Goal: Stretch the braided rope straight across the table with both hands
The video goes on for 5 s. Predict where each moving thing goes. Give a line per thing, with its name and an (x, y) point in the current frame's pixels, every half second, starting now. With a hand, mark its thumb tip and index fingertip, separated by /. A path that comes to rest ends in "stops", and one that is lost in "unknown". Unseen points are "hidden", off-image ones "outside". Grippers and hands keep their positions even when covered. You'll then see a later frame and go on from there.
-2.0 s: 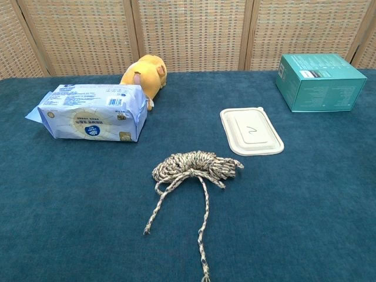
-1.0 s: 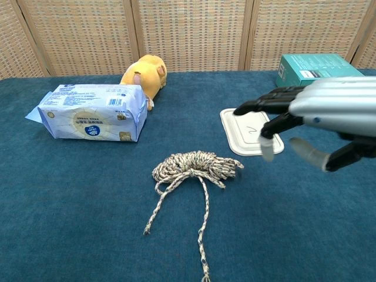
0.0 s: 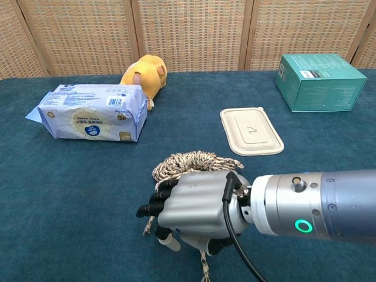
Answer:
braided rope bundle: (194, 175) (194, 175) (197, 174) (200, 173) stops
right robot hand: (183, 236)/(177, 248) (192, 245)/(188, 257) (237, 225)/(234, 235) (272, 197)/(268, 206) (299, 162)/(290, 172) (302, 184)/(286, 167) (286, 201)/(274, 187) (280, 204)/(273, 192) (278, 196)/(276, 190) (277, 190)/(274, 184) (276, 185)/(273, 181)

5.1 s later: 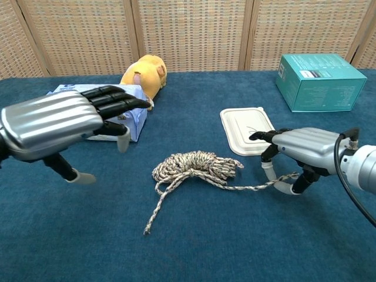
braided rope bundle: (201, 170) (201, 170) (201, 170) (201, 170) (201, 170) (202, 170) (202, 170) (203, 170) (203, 168) (197, 166) (187, 168)
left robot hand: (93, 179)/(123, 150) (121, 205)/(153, 185) (132, 222)/(162, 207) (144, 228)/(167, 218) (149, 229)/(168, 221) (154, 230)/(166, 225) (157, 230)/(162, 227) (156, 227)/(159, 225) (128, 203)/(131, 200) (63, 164)/(66, 159) (16, 147)/(26, 127)
right robot hand: (276, 184)/(273, 180) (277, 187)/(274, 183) (279, 190)/(276, 185) (279, 192)/(276, 187) (280, 192)/(278, 187) (281, 193)/(278, 188) (282, 194)/(278, 189) (282, 194)/(279, 189) (290, 181)/(286, 176) (316, 155)/(313, 150) (347, 142)/(337, 123)

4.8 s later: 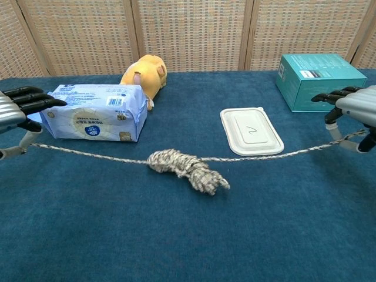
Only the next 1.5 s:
braided rope bundle: (189, 166) (184, 172) (181, 175) (181, 175)
left robot hand: (21, 150)/(24, 145) (8, 142)/(29, 100) (0, 138)/(32, 74) outside
right robot hand: (342, 143)/(339, 139) (356, 140)/(333, 99) (364, 138)/(330, 75) outside

